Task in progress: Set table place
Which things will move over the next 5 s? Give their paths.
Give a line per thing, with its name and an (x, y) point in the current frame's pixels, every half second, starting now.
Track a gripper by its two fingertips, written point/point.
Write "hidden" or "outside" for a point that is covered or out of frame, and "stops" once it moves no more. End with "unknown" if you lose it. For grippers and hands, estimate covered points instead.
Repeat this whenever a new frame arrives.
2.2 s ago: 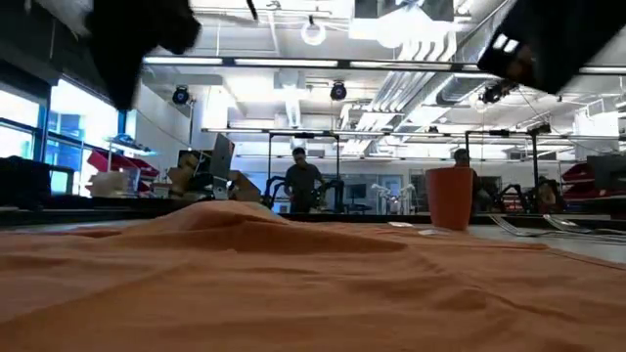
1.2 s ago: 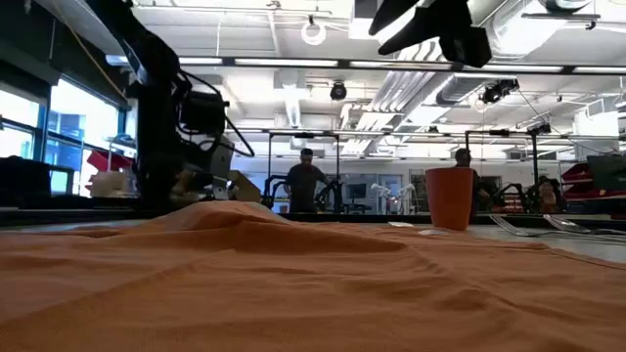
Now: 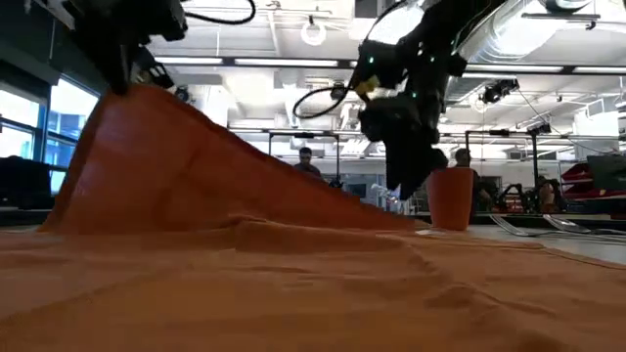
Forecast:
orange cloth napkin: (284, 244) (284, 244) (284, 244) (290, 238) (301, 213) (301, 198) (301, 201) (300, 203) (293, 203) (290, 203) (312, 240)
left gripper: (117, 95)/(124, 93) (109, 100)/(115, 98) (110, 101)/(117, 99) (124, 110)/(131, 108) (166, 124)/(173, 122) (129, 84)/(136, 82) (56, 106)/(65, 104) (48, 102)/(57, 100) (9, 87)/(14, 85) (0, 79)/(1, 76) (0, 153)/(0, 144)
right gripper: (390, 190)/(403, 199) (406, 206)/(411, 208) (407, 215)/(413, 217) (418, 204)/(424, 205) (407, 143)/(412, 143) (444, 124)/(451, 124) (556, 188)/(567, 188) (569, 198)/(580, 198) (610, 210)/(617, 210) (614, 219)/(624, 219) (616, 199)/(624, 198)

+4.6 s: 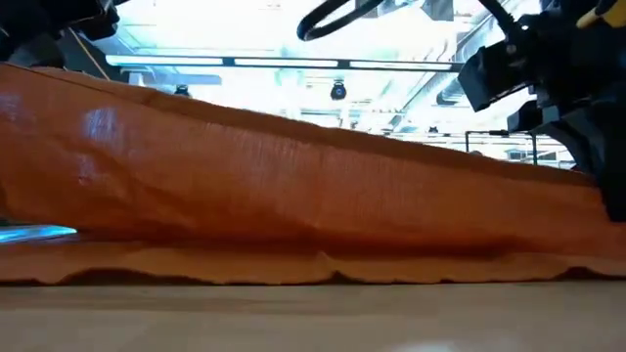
orange cloth napkin: (290, 203) (318, 249) (314, 250) (310, 252) (308, 252) (308, 252) (308, 250) (308, 217) (297, 214) (294, 213) (289, 213)
left gripper: (0, 78)/(0, 75) (0, 171)/(0, 161) (0, 185)/(9, 178) (0, 200)/(19, 195) (0, 208)/(24, 205) outside outside (274, 74)/(283, 94) (331, 70)/(330, 93) (347, 74)/(342, 93) (343, 83)/(340, 90)
right gripper: (613, 221)/(624, 221) (616, 194)/(624, 192) (566, 179)/(576, 178) (516, 165)/(526, 165) (469, 178)/(485, 179) (426, 231)/(459, 234) (393, 216)/(400, 215) (358, 107)/(365, 106) (354, 98)/(360, 97) (347, 95)/(354, 94) (369, 104)/(376, 102)

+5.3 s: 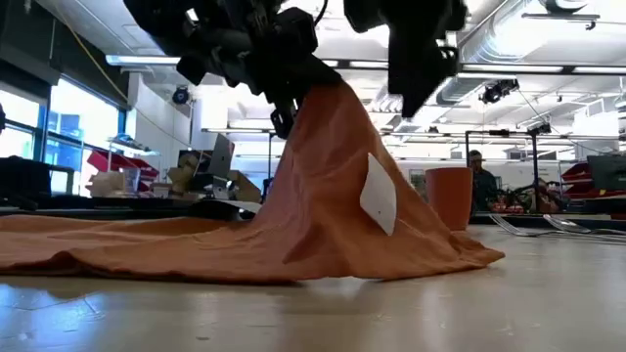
orange cloth napkin: (286, 213) (239, 195) (217, 188) (205, 188) (176, 195) (117, 224) (113, 232) (136, 219) (204, 151) (307, 96) (309, 139)
left gripper: (341, 77)/(337, 83) (292, 22)/(289, 24) (267, 0)/(264, 0) (256, 0)/(253, 0) (220, 23)/(219, 22) (117, 124)/(127, 118) (96, 169)/(114, 153) (119, 138)/(127, 134) (228, 23)/(234, 22) outside (232, 57)/(239, 52)
right gripper: (404, 118)/(410, 116) (370, 133)/(378, 155) (331, 155)/(337, 183) (311, 175)/(316, 196) (313, 184)/(320, 197) (325, 176)/(335, 190) (241, 211)/(260, 250) (265, 196)/(272, 200) (326, 37)/(334, 36) outside (374, 42)/(381, 41)

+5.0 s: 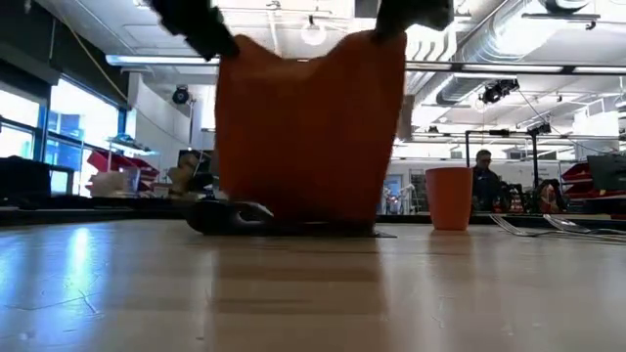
orange cloth napkin: (309, 139) (333, 117) (313, 156) (298, 130) (297, 106) (325, 107) (364, 145) (367, 189) (344, 215) (344, 240) (344, 240)
left gripper: (232, 57)/(239, 52) outside outside outside outside outside outside (261, 103)/(268, 98) (263, 167)/(270, 164) (243, 201)/(248, 198) (263, 163)/(270, 159)
right gripper: (374, 42)/(381, 41) outside outside outside outside outside outside (447, 89)/(456, 89) (407, 162)/(414, 162) (412, 187)/(422, 187) (399, 174)/(405, 175)

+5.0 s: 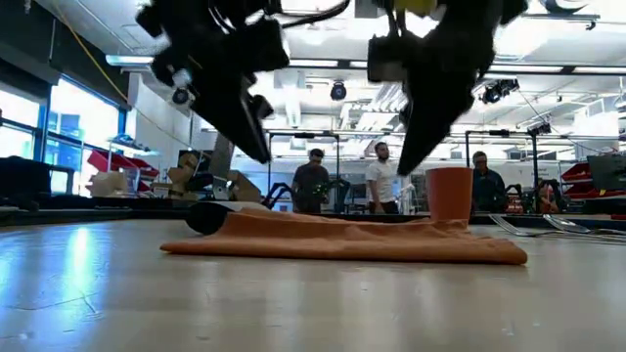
orange cloth napkin: (344, 240) (336, 240) (328, 240) (271, 240) (214, 240) (181, 244) (177, 246) (139, 240) (78, 230) (54, 226) (54, 226)
left gripper: (263, 163)/(270, 159) (246, 192)/(254, 188) (230, 220)/(239, 217) (140, 224)/(152, 221) (51, 229)/(66, 225) outside (178, 239)/(202, 240) (133, 233)/(157, 234) (59, 223)/(82, 224) (12, 181)/(21, 181) outside
right gripper: (399, 174)/(405, 175) (409, 198)/(417, 198) (420, 222)/(429, 222) (432, 237)/(444, 239) (445, 251)/(460, 256) (457, 237)/(468, 243) outside outside outside (553, 138)/(567, 138) (560, 193)/(577, 189)

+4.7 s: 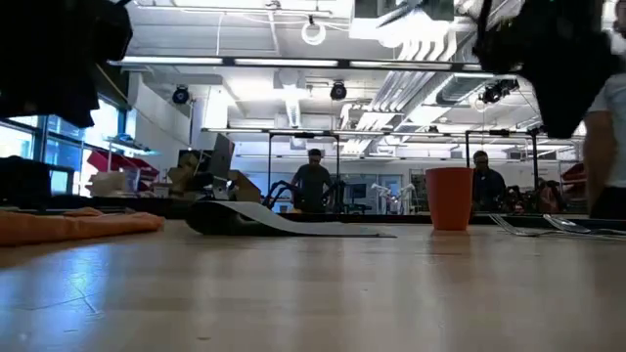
silver fork: (560, 233) (560, 233) (473, 180) (387, 126) (301, 73) (282, 64) (225, 89) (75, 151) (66, 211) (59, 213) (57, 213)
left gripper: (0, 156)/(0, 154) outside outside outside (271, 31)/(263, 66) (271, 57)/(264, 77) (236, 71)/(236, 78) (118, 152)/(129, 153) (98, 220)/(111, 220) (78, 218)/(99, 217) (52, 199)/(77, 194)
right gripper: (553, 138)/(567, 138) (565, 230)/(583, 224) (473, 175)/(487, 173) (381, 121)/(391, 122) (289, 66)/(295, 71) (270, 52)/(278, 59) (273, 42)/(285, 56) (298, 23)/(321, 51) (329, 31)/(335, 34) stops

